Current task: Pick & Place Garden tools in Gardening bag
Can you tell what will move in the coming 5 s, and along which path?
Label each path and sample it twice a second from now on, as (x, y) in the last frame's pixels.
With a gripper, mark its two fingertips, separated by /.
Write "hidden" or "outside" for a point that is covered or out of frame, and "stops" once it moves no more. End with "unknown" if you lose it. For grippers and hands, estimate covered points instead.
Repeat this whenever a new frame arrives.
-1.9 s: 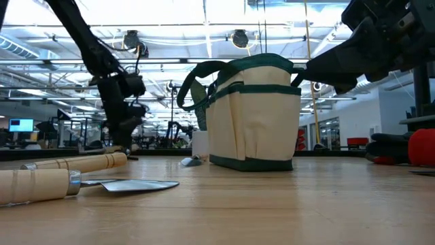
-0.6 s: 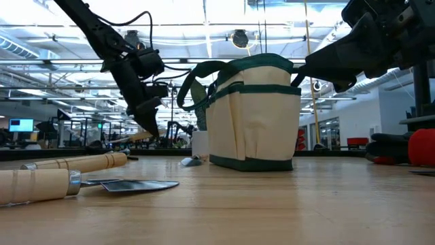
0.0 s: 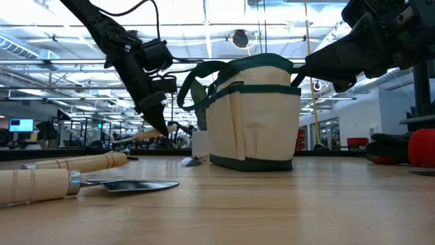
wooden-handled hand fork: (145, 135) (159, 126) (168, 114) (175, 82) (184, 69) (189, 61) (193, 51) (199, 39) (204, 28) (216, 28) (232, 39)
robot's left gripper: (168, 133)/(169, 133) (184, 124)/(184, 124) (191, 103)/(192, 102) (196, 70)/(196, 69) (204, 53)/(203, 53) (206, 47)/(205, 48) (209, 33)/(207, 34) (210, 16)/(207, 17) outside outside (240, 3)/(238, 4)

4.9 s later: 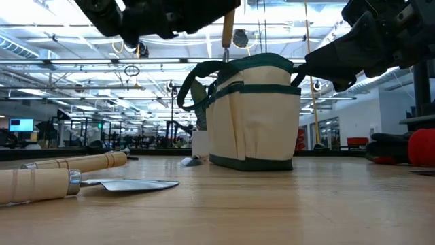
wooden-handled hand fork: (228, 35) (248, 51) hidden hidden hidden hidden hidden hidden hidden hidden hidden
beige and green canvas bag: (252, 113) (252, 113) (243, 115) (235, 116) (226, 118) stops
small metal trowel: (196, 161) (196, 161) (192, 160) (187, 160) (182, 159) stops
robot's left gripper: (237, 2)/(234, 3) (258, 18)/(256, 21) (251, 60)/(247, 63) (240, 86)/(236, 88) (236, 101)/(230, 104) (238, 100)/(231, 106) (240, 98)/(233, 104) (246, 87)/(241, 91) (247, 61)/(244, 66) (230, 36)/(228, 38) (211, 42)/(212, 41)

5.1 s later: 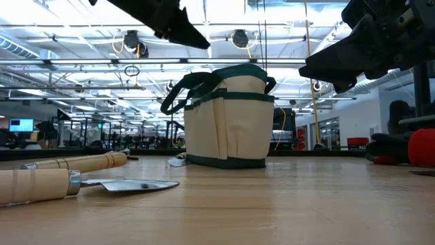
wooden-handled hand rake: (63, 165) (63, 165) (63, 165) (63, 165) (63, 165) (63, 165) (63, 165) (63, 165) (63, 166) (65, 166) (83, 140)
robot's left gripper: (206, 46)/(208, 45) (187, 51)/(191, 50) (163, 66)/(167, 64) (145, 86)/(150, 84) (136, 109)/(140, 107) (117, 123)/(119, 118) (100, 152)/(103, 145) (102, 160)/(104, 153) (104, 176)/(105, 171) (110, 175)/(110, 174) (139, 139)/(139, 137)
robot's right gripper: (310, 66)/(304, 73) (298, 73)/(298, 77) (293, 83)/(295, 87) (295, 88)/(297, 91) (295, 88)/(297, 91) (295, 88)/(297, 91) (294, 86)/(296, 90) (294, 86)/(296, 89) (295, 87)/(296, 90) (297, 90)/(297, 93) (297, 90)/(297, 94)

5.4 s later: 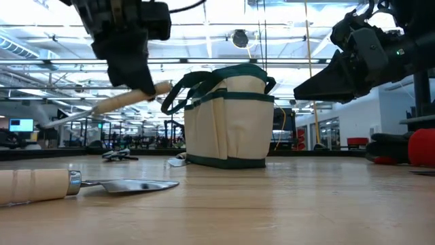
wooden-handled hand rake: (106, 106) (146, 72) (185, 37) (205, 32) (213, 48) (221, 65) (223, 79) hidden hidden hidden hidden
beige and green canvas bag: (228, 118) (228, 118) (228, 118) (228, 118) (228, 118) (228, 118) (228, 118) (227, 118) (221, 118) (214, 118) (214, 118)
small metal trowel: (181, 160) (181, 160) (181, 160) (181, 160) (181, 160) (181, 160) (181, 160) (180, 160) (175, 160) (170, 160) (170, 160)
robot's left gripper: (156, 96)/(156, 92) (198, 42)/(198, 37) outside (223, 8)/(221, 7) (226, 26)/(222, 27) (235, 34)/(231, 36) (236, 62)/(231, 65) (231, 83)/(227, 85) (228, 109)/(222, 111) (228, 116)/(223, 118) (231, 116)/(221, 120)

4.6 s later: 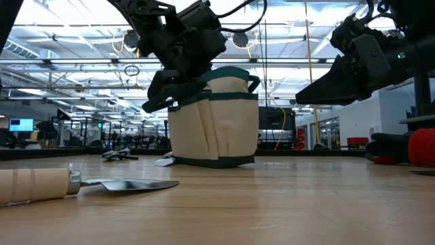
robot's left gripper: (229, 116)/(223, 119) (232, 115)/(222, 119) (237, 111)/(227, 115) (241, 92)/(233, 96) (238, 51)/(232, 52) (214, 20)/(211, 19) (194, 27)/(191, 24) (188, 32)/(187, 31) stops
robot's right gripper: (299, 96)/(299, 98) (299, 96)/(299, 98) (299, 96)/(299, 98) (316, 90)/(307, 95) (320, 62)/(307, 69) (300, 25)/(289, 37) (313, 6)/(303, 25) (323, 2)/(317, 24) (405, 72)/(405, 85) outside outside

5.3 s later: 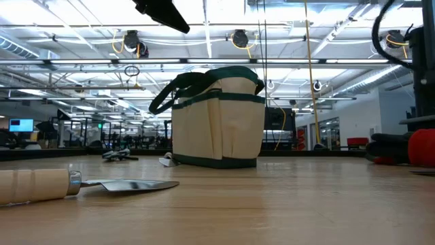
green pruning shears: (432, 173) (432, 173) (430, 160) (428, 148) (416, 111) (373, 83) (321, 50) (279, 3) (262, 1) (250, 13) (237, 25)
robot's right gripper: outside outside outside outside outside (371, 92)/(370, 96) (311, 53)/(310, 57) (277, 7)/(276, 12) outside/(265, 3) outside outside/(238, 3)

